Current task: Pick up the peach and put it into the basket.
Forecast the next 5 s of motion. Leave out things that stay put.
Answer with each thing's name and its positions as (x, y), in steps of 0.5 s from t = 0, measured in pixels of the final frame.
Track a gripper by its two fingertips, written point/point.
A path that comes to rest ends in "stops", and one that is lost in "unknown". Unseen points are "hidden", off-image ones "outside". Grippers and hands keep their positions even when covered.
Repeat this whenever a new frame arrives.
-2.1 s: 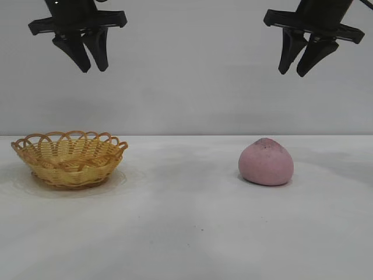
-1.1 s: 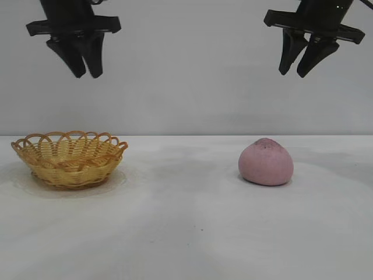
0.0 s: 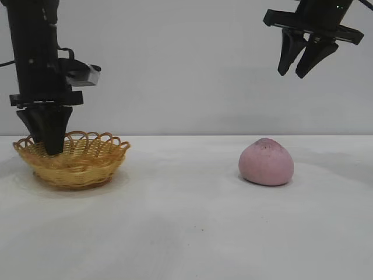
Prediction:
yellow wicker basket: (72, 160) (105, 146) (133, 139) (138, 158) (135, 168) stops
left gripper: (41, 150)/(53, 154) (57, 143)/(69, 139) (70, 141)/(81, 132) (71, 159)/(85, 147) (45, 176)/(87, 154) outside outside outside outside outside outside
right gripper: (282, 75)/(301, 78) (281, 75)/(300, 78) (280, 75)/(299, 78) (280, 76)/(299, 79) (279, 76)/(299, 79) (279, 76)/(299, 79) (280, 76)/(299, 79) (278, 76)/(297, 79) (276, 75)/(295, 79) (274, 75)/(293, 79) (268, 99)/(287, 101)

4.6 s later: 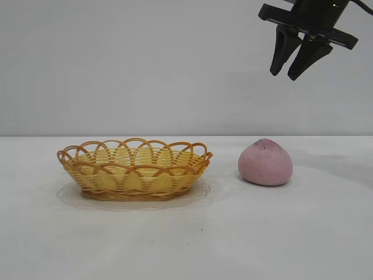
pink peach: (266, 162) (265, 164) (264, 167) (258, 154) (223, 95) (152, 121) (144, 158) stops
right gripper: (273, 75)/(293, 79) (267, 104)/(285, 106) (261, 134)/(278, 134) (252, 143)/(267, 140) (220, 81)/(232, 77) (150, 107)/(164, 101) (145, 134)/(165, 132) (200, 80)/(229, 86) (328, 104)/(355, 107) (343, 83)/(371, 86) outside

